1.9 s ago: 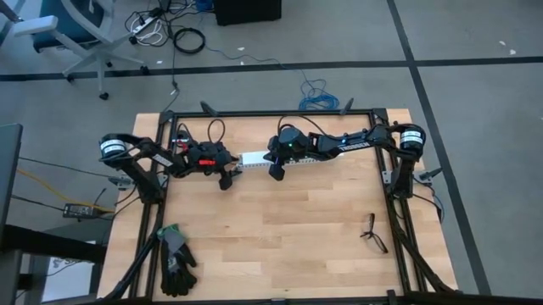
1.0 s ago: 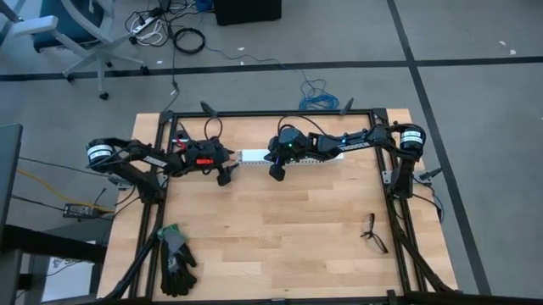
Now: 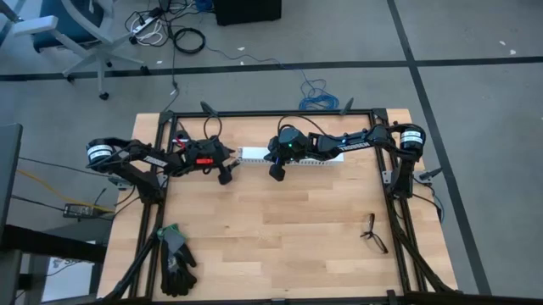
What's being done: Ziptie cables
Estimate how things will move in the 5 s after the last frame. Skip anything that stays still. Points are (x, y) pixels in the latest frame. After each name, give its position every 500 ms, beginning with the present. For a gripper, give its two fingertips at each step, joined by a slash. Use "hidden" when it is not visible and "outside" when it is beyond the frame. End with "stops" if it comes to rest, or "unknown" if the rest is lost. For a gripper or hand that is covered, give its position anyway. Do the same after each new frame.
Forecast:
robot's left gripper: (236, 152)/(240, 164) (234, 152)/(239, 167) (236, 144)/(243, 161) (236, 147)/(243, 163) (245, 151)/(249, 167) (250, 156)/(253, 171) (251, 154)/(254, 168) stops
robot's right gripper: (263, 158)/(263, 158) (263, 158)/(263, 158) (263, 159)/(263, 159) (263, 159)/(263, 159) (263, 161)/(263, 161) (265, 156)/(265, 156) (265, 157)/(265, 157) (265, 157)/(265, 157) (250, 164)/(250, 164) stops

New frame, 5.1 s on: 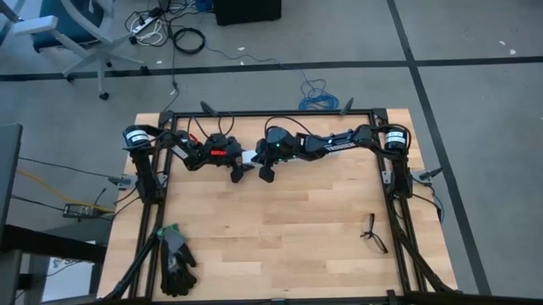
robot's left gripper: (251, 154)/(255, 167) (248, 151)/(251, 165) (237, 149)/(238, 160) (230, 156)/(230, 156) (222, 156)/(222, 156) (218, 159)/(218, 159) (207, 158)/(207, 158) (207, 157)/(207, 157) (207, 157)/(207, 157) (207, 157)/(207, 157) (211, 163)/(211, 163)
robot's right gripper: (251, 161)/(251, 161) (256, 158)/(256, 158) (275, 159)/(275, 159) (291, 163)/(291, 163) (295, 164)/(295, 164) (297, 161)/(297, 161) (321, 157)/(321, 157) (330, 158)/(330, 158) (340, 153)/(340, 153) (338, 157)/(338, 157) (338, 160)/(338, 160)

